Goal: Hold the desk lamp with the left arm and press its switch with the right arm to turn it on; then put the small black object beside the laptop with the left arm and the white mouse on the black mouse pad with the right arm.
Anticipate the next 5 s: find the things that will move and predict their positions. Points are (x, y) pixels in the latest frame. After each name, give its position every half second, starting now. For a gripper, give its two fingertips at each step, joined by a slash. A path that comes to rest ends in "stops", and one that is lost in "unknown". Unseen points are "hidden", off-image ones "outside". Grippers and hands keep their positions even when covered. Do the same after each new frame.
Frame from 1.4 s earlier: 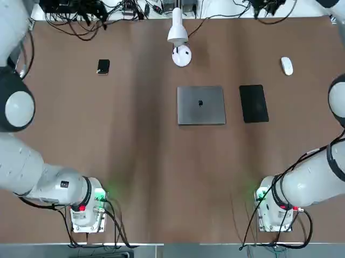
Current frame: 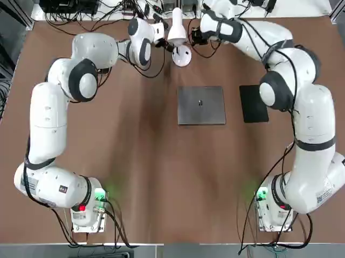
right gripper: (190, 44)/(191, 46) (187, 47)/(188, 49) (184, 50)/(185, 51) (182, 52)/(183, 54) (182, 54)/(183, 55) (182, 54)/(183, 55) (180, 54)/(181, 56) (180, 54)/(181, 56) (180, 54)/(181, 56) (180, 54)/(181, 56) (182, 51)/(183, 52)

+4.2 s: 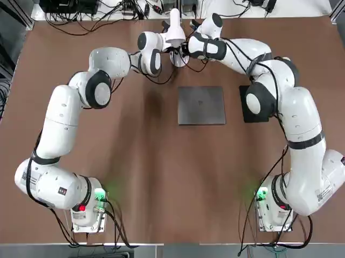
right gripper: (180, 54)/(181, 56) (180, 54)/(181, 55) (184, 49)/(185, 51) (184, 50)/(185, 51) (184, 51)/(185, 52) (183, 52)/(184, 53) (182, 53)/(183, 55) (181, 54)/(182, 56) (180, 55)/(181, 56) (182, 54)/(183, 55) (192, 45)/(194, 46)

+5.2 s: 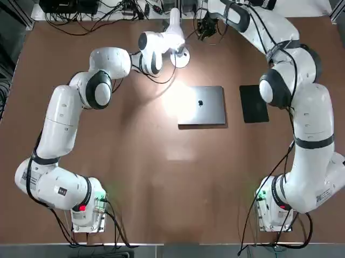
white computer mouse: hidden (287, 66) (287, 66) (287, 66) (287, 66) (287, 66) (287, 66) (288, 66) (284, 67) (268, 68) (253, 84)
left gripper: (178, 55)/(182, 47) (172, 57)/(177, 49) (153, 53)/(157, 49) (125, 49)/(134, 50) (99, 55)/(112, 54) (94, 61)/(107, 58) (95, 63)/(108, 61) (96, 67)/(109, 64) (96, 67)/(108, 64) (97, 68)/(109, 66) (99, 69)/(110, 67)
right gripper: (198, 38)/(201, 40) (237, 27)/(250, 29) (273, 43)/(281, 44) (280, 69)/(290, 69) (277, 72)/(292, 71) (279, 67)/(294, 65) (279, 65)/(294, 64) (282, 64)/(293, 63) (278, 65)/(290, 64) (262, 67)/(273, 65) (247, 82)/(259, 80)

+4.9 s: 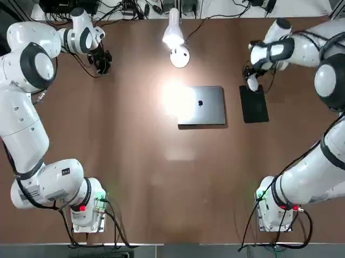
small black box: (103, 67) (103, 66) (109, 66) (124, 80) (139, 94) (154, 109) (154, 105) (154, 102) stops
white computer mouse: (252, 82) (254, 91) (257, 94) (256, 96) (256, 97) stops
left gripper: (99, 69)/(110, 67) (99, 69)/(110, 67) (104, 68)/(115, 66) (119, 82)/(130, 80) (134, 96)/(145, 94) (148, 110)/(160, 108) (147, 102)/(160, 99) (146, 94)/(160, 91) (132, 80)/(147, 78) (111, 65)/(127, 63) (79, 46)/(96, 46)
right gripper: (246, 80)/(258, 78) (248, 90)/(260, 88) (251, 92)/(263, 91) (251, 83)/(264, 82) (251, 73)/(265, 74) (252, 64)/(266, 65) outside outside outside outside outside

